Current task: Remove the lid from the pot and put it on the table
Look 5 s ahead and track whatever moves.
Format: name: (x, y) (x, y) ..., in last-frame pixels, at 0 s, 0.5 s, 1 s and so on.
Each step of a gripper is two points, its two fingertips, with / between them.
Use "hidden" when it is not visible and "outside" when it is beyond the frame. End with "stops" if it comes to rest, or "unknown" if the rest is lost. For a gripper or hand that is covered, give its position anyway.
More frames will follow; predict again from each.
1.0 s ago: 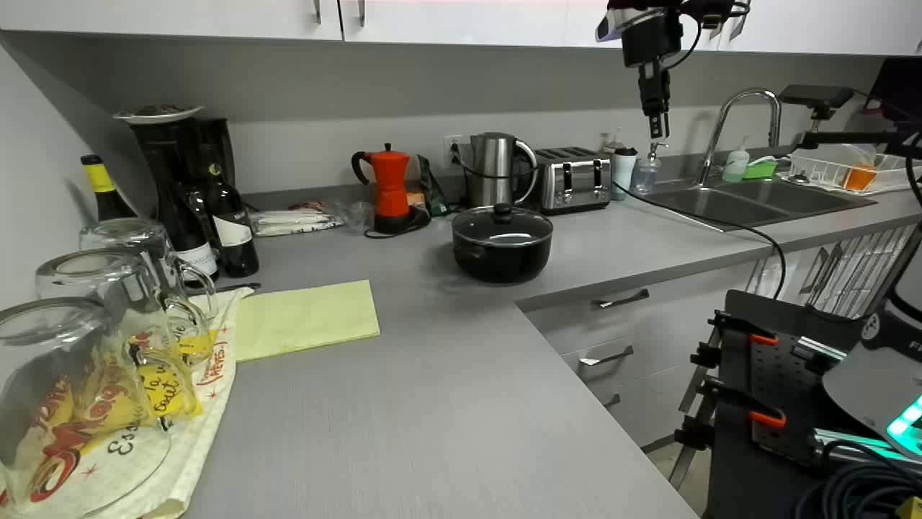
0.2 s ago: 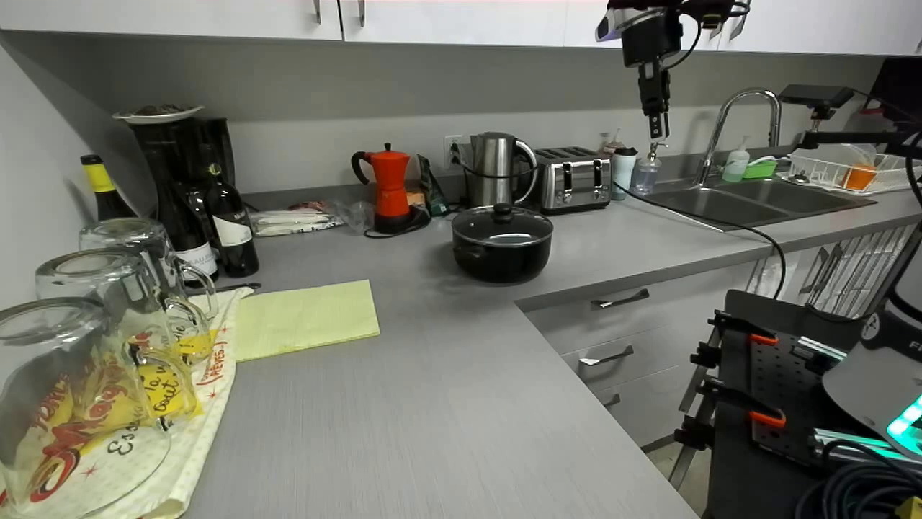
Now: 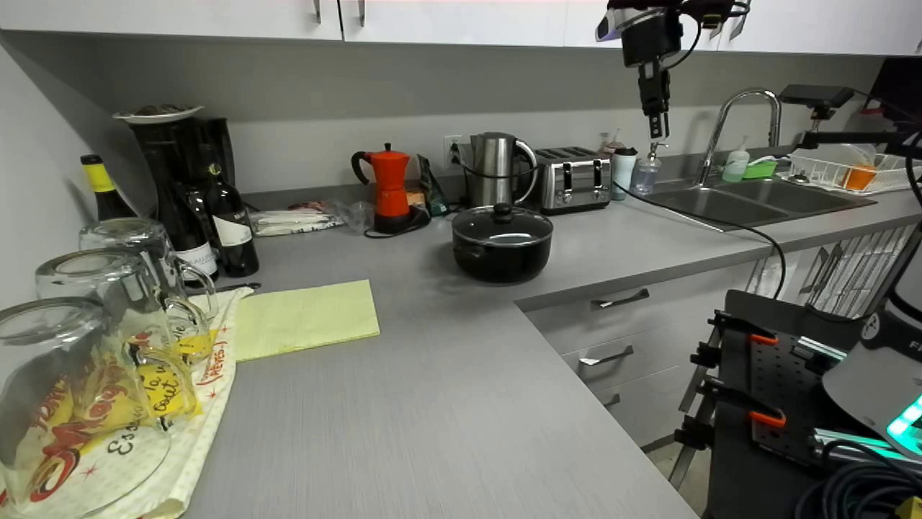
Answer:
black robot gripper: (655, 138)/(666, 136) (631, 141)/(645, 138) (582, 147)/(603, 144) (537, 157)/(565, 154) (505, 170)/(539, 168) (489, 186)/(524, 185) (486, 203)/(520, 203) (486, 213)/(520, 213) (486, 216)/(520, 216) (494, 216)/(511, 216) (493, 218)/(509, 218)

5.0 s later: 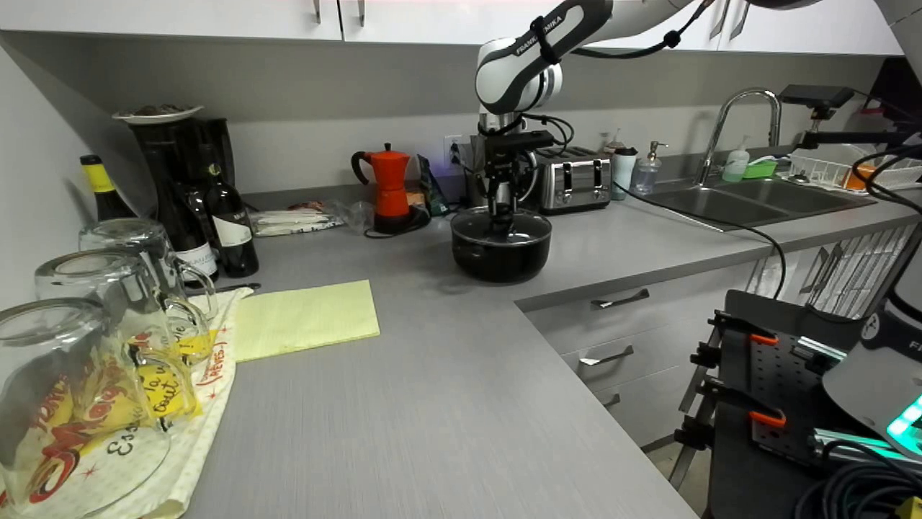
glass lid with black knob: (501, 225) (497, 213) (493, 202) (461, 213) (430, 224) (407, 242) (418, 284) (428, 320) (435, 337) stops
black robot gripper: (493, 218)/(509, 218) (490, 204)/(507, 203) (487, 190)/(506, 189) (457, 203)/(472, 199) (426, 215)/(439, 209) (404, 233)/(413, 226) (415, 274)/(421, 265) (426, 310)/(428, 300) (437, 327)/(435, 316) stops

